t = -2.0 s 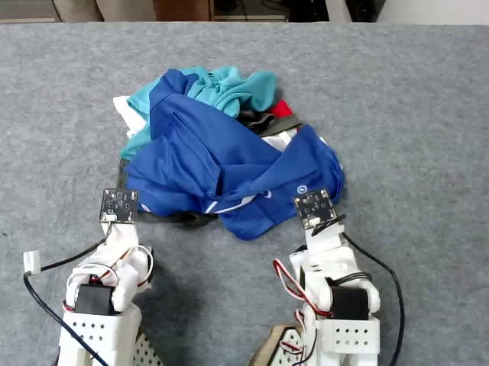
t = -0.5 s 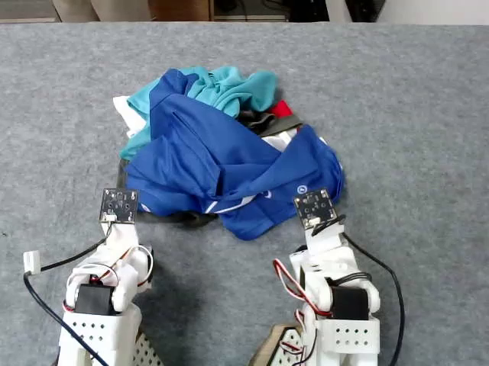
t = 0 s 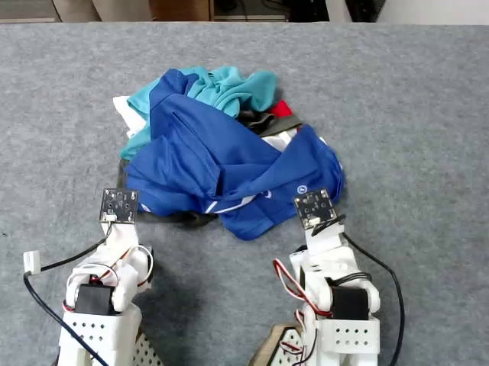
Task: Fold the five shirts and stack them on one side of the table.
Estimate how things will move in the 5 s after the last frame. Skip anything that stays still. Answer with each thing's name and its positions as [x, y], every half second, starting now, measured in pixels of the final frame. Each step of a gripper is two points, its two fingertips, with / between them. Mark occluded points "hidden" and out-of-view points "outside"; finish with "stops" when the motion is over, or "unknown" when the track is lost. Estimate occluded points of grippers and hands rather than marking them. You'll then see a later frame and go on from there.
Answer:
blue shirt: [225, 164] [225, 164] [225, 164] [225, 164] [225, 164] [225, 164] [225, 164] [225, 164] [221, 165] [216, 165] [213, 176]
left gripper: [133, 246]/[127, 245] [133, 246]/[127, 245] [133, 246]/[127, 245] [148, 248]/[142, 247] [146, 220]/[135, 219] [127, 169]/[107, 170] [132, 143]/[98, 139] [171, 117]/[130, 129] [165, 107]/[137, 119] [146, 102]/[136, 107] [181, 112]/[174, 112]

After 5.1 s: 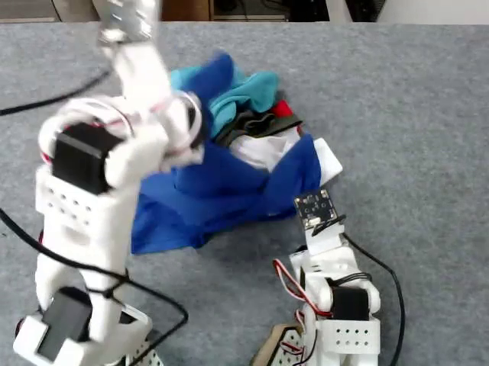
blue shirt: [212, 179] [227, 207] [238, 226] [248, 245] stops
teal shirt: [193, 108] [193, 108] [193, 108] [193, 108] [193, 108] [193, 107] [173, 102] [69, 85] [14, 89] [19, 89] [19, 89]
white shirt: [281, 160] [283, 162] [283, 162] [283, 162] [283, 162] [283, 165] [240, 164] [120, 151] [72, 155] [74, 159] [74, 159]
dark olive shirt: [210, 169] [210, 169] [210, 169] [210, 169] [210, 169] [210, 166] [189, 160] [86, 152] [45, 161] stops
red shirt: [281, 116] [281, 116] [281, 116] [281, 116] [281, 116] [284, 118] [263, 126] [145, 125] [91, 127] [100, 124] [100, 124]
left gripper: [191, 114]/[183, 114] [219, 156]/[210, 155] [224, 175]/[192, 170] [229, 194]/[174, 185] [258, 140]/[205, 143] [234, 153]/[197, 148] [183, 133]/[169, 131] [58, 124]/[51, 127] [10, 131]/[0, 142] [29, 125]/[0, 148] [60, 169]/[4, 197]
right gripper: [315, 242]/[309, 245] [296, 242]/[290, 246] [339, 208]/[332, 210] [381, 174]/[374, 175] [417, 190]/[361, 194] [407, 201]/[355, 204] [404, 204]/[353, 205] [393, 200]/[344, 204] [389, 192]/[329, 201] [399, 180]/[320, 195] [330, 160]/[279, 186]

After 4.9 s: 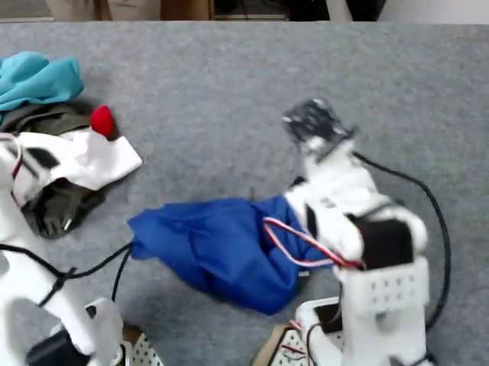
blue shirt: [248, 245] [248, 245] [247, 245] [245, 239] [253, 232] [264, 225] [273, 219] [273, 219] [273, 219] [273, 217] [280, 199]
left gripper: [58, 161]/[2, 189] [69, 201]/[15, 227] [70, 213]/[23, 239] [70, 216]/[24, 241] [90, 211]/[41, 233] [115, 206]/[62, 224] [132, 202]/[76, 218] [117, 205]/[64, 225] [102, 208]/[51, 231] [97, 211]/[47, 235] [109, 212]/[57, 233]
right gripper: [349, 156]/[295, 181] [252, 174]/[216, 204] [211, 206]/[195, 220] [231, 192]/[223, 198] [253, 173]/[242, 181] [273, 154]/[256, 167] [281, 141]/[259, 159] [242, 154]/[223, 173] [203, 167]/[187, 187] [187, 171]/[176, 183] [219, 130]/[212, 135]

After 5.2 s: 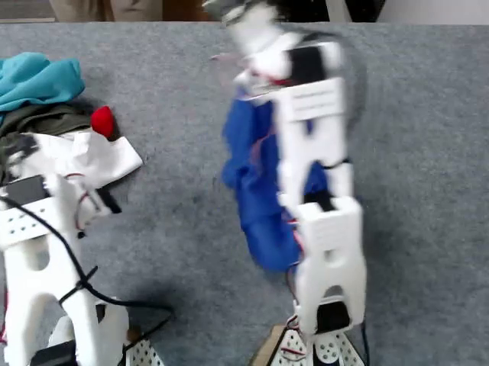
blue shirt: [287, 183] [319, 170] [325, 156] [223, 159] [225, 177] [241, 198] [242, 200] [242, 200] [242, 200] [241, 193] [238, 176]
left gripper: [121, 210]/[66, 229] [158, 178]/[101, 188] [138, 148]/[83, 160] [45, 160]/[0, 193] [79, 159]/[28, 186] [151, 169]/[96, 178] [170, 194]/[129, 202] [161, 199]/[135, 207] [151, 196]/[137, 201] [134, 183]/[128, 185] [107, 151]/[100, 154]
right gripper: [251, 90]/[244, 95] [336, 66]/[327, 71] [300, 34]/[287, 42] [193, 33]/[185, 47] [254, 48]/[244, 56] [323, 97]/[316, 100] [314, 116]/[308, 120] [313, 122]/[306, 125] [313, 122]/[306, 125] [318, 110]/[311, 114] [331, 82]/[322, 85]

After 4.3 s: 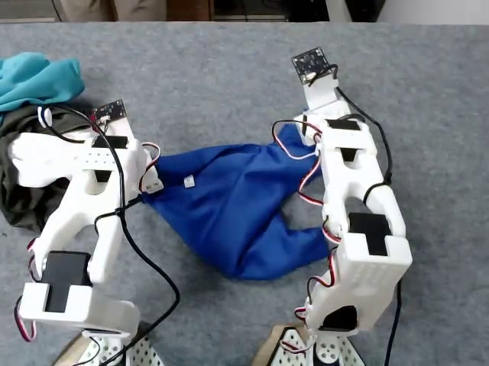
blue shirt: [242, 200] [239, 183] [236, 166] [241, 182] [253, 226] [240, 193] [227, 159] [224, 148] [225, 143] [235, 153] [235, 172]
left gripper: [145, 195]/[139, 197] [118, 164]/[111, 166] [90, 132]/[83, 135] [56, 130]/[47, 135] [27, 157]/[16, 163] [59, 121]/[50, 127] [91, 85]/[83, 90] [73, 80]/[65, 85] [43, 83]/[34, 89] [15, 112]/[9, 118] [0, 157]/[0, 163]
right gripper: [313, 122]/[306, 125] [326, 93]/[318, 97] [339, 65]/[329, 68] [394, 82]/[387, 86] [478, 140]/[477, 144] [421, 77]/[416, 81] [364, 14]/[355, 19] [373, 1]/[361, 4] [398, 0]/[384, 2] [439, 26]/[422, 31] [457, 52]/[437, 62]

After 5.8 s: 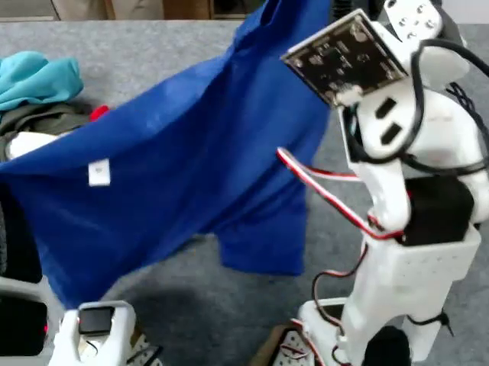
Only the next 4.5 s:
blue shirt: [180, 164] [238, 172] [258, 236] [246, 224] [228, 190] [210, 156] [216, 172] [223, 188] [229, 204] [231, 206]
left gripper: [2, 177]/[0, 183] [0, 202]/[0, 208] [6, 205]/[0, 210] [26, 171]/[18, 176] [48, 129]/[41, 134] [71, 87]/[63, 92] [83, 134]/[75, 139] [95, 181]/[87, 185] [107, 229]/[99, 232] [106, 252]/[89, 256]
right gripper: [368, 0]/[350, 0] [451, 13]/[428, 29] [485, 138]/[480, 149] [433, 120]/[430, 126] [362, 60]/[356, 63] [292, 0]/[283, 0] [309, 72]/[300, 74] [325, 143]/[317, 147] [342, 215]/[335, 221] [351, 246]/[336, 258]

